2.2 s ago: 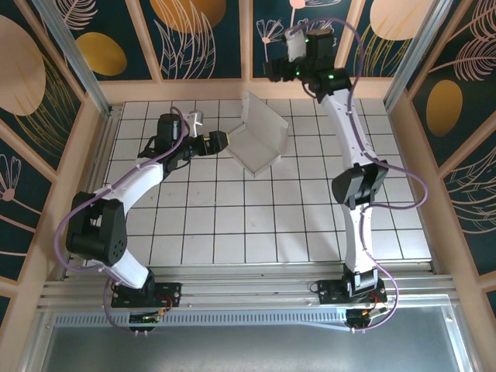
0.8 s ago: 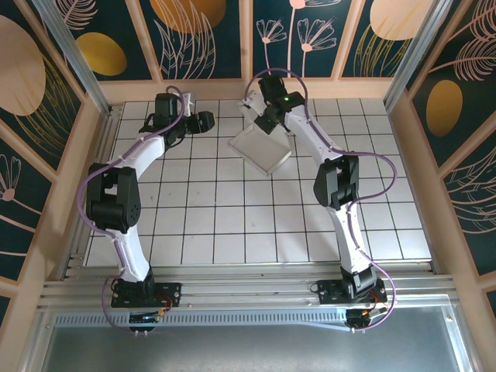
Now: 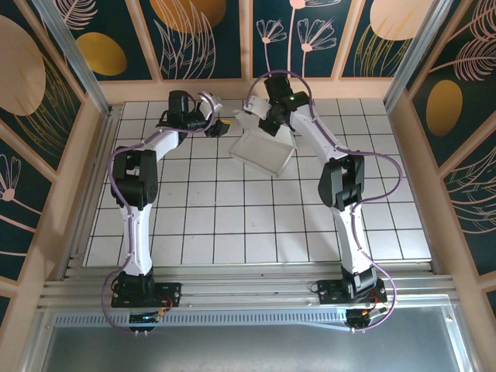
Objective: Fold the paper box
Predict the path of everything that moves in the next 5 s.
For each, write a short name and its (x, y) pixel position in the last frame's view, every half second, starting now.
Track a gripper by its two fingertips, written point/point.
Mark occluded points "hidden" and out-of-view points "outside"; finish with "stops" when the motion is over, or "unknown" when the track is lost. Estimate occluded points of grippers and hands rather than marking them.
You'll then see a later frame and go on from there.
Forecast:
robot's left gripper: (223, 109)/(231, 123) (236, 116)/(241, 126) (236, 122)/(238, 125) (241, 126)/(241, 126) (243, 123)/(243, 123) (242, 128)/(243, 128) (235, 141)/(240, 143) (226, 134)/(233, 142) (240, 114)/(246, 132) (246, 114)/(249, 129) (249, 116)/(251, 127)

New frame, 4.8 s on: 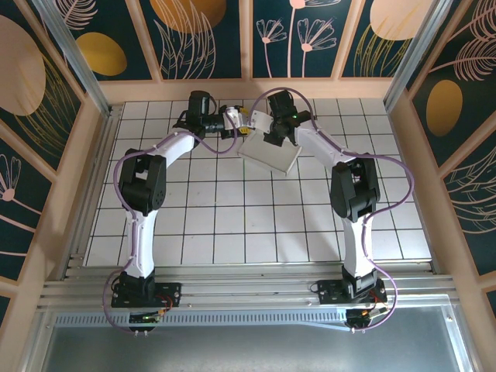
robot's left gripper: (248, 115)/(250, 128) (248, 122)/(249, 135) (241, 120)/(243, 133) (246, 125)/(247, 129) stops
robot's right gripper: (268, 132)/(268, 131) (268, 133)/(268, 133) (265, 133)/(266, 132) (265, 134)/(265, 134) (263, 141)/(267, 130) (299, 109)/(320, 105) (317, 132)/(327, 143) (309, 149)/(320, 137) (299, 135)/(305, 125) (297, 132)/(299, 128) (295, 129)/(295, 129)

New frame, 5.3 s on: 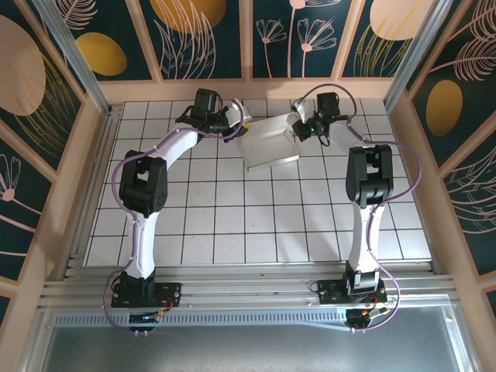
robot's right gripper: (293, 128)/(294, 128) (289, 134)/(289, 134) (291, 136)/(297, 134) (315, 115)/(320, 121) (299, 125)/(302, 133) (295, 129)/(296, 131) (291, 136)/(292, 137) (321, 122)/(321, 122) (297, 116)/(297, 117) (298, 128)/(298, 128) (296, 131)/(296, 131)

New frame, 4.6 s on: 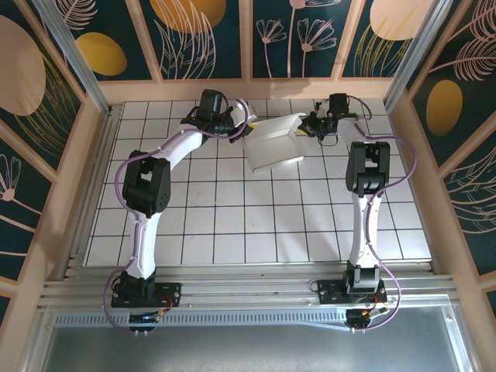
white paper box: (273, 143) (273, 143) (273, 143) (273, 143) (272, 147) (274, 152) (275, 156) (273, 154) (270, 156) stops
robot's left gripper: (254, 126)/(254, 127) (254, 126)/(254, 127) (254, 126)/(254, 127) (254, 128)/(254, 128) (252, 136)/(252, 136) (252, 141)/(252, 141) (255, 143)/(256, 143) (253, 148)/(254, 153) (247, 141)/(251, 167) (229, 130)/(243, 131) (234, 159)/(240, 156)
robot's right gripper: (297, 129)/(297, 129) (295, 131)/(296, 131) (294, 131)/(294, 131) (293, 134)/(293, 134) (292, 135)/(292, 135) (296, 141)/(297, 141) (315, 132)/(318, 134) (309, 112)/(315, 117) (297, 143)/(304, 145) (296, 149)/(304, 150) (293, 150)/(301, 152)

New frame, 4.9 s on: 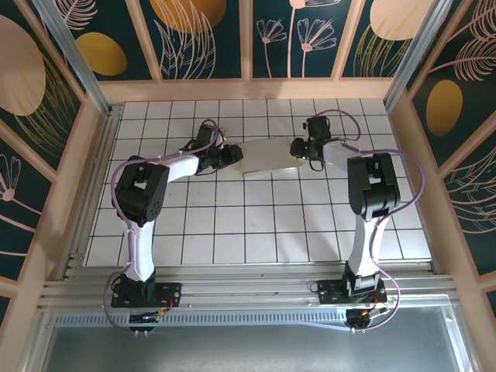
robot's left gripper: (234, 160)/(241, 156) (236, 158)/(242, 156) (235, 163)/(242, 160) (238, 168)/(244, 164) (241, 167)/(243, 166) (240, 160)/(244, 158) (240, 152)/(243, 150) (233, 147)/(244, 146) (226, 143)/(236, 142) (237, 148)/(242, 148) (238, 155)/(245, 153)
robot's right gripper: (294, 150)/(302, 151) (288, 147)/(292, 148) (289, 154)/(294, 155) (288, 155)/(293, 156) (288, 155)/(292, 156) (288, 155)/(292, 156) (287, 156)/(291, 157) (281, 157)/(287, 158) (282, 146)/(289, 147) (283, 150)/(289, 151) (283, 151)/(289, 152)

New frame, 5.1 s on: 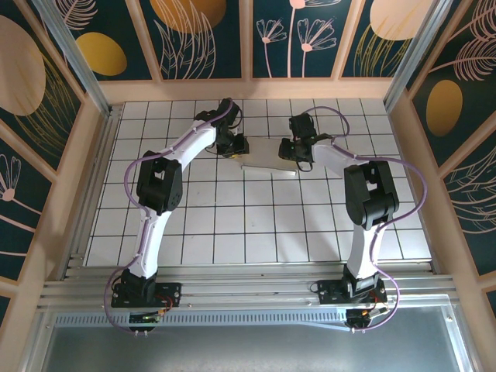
white paper box: (269, 155) (271, 155) (273, 154) (273, 154) (274, 154) (274, 154) stops
robot's left gripper: (238, 155)/(244, 153) (244, 155)/(248, 154) (246, 155)/(249, 153) (244, 155)/(249, 153) (244, 157)/(250, 155) (246, 157)/(251, 155) (250, 155)/(254, 153) (252, 154)/(255, 152) (254, 155)/(257, 154) (258, 158)/(262, 157) (252, 157)/(261, 157)
robot's right gripper: (283, 152)/(289, 153) (283, 153)/(289, 154) (292, 143)/(303, 146) (295, 159)/(304, 163) (295, 158)/(301, 162) (295, 159)/(301, 162) (297, 157)/(302, 160) stops

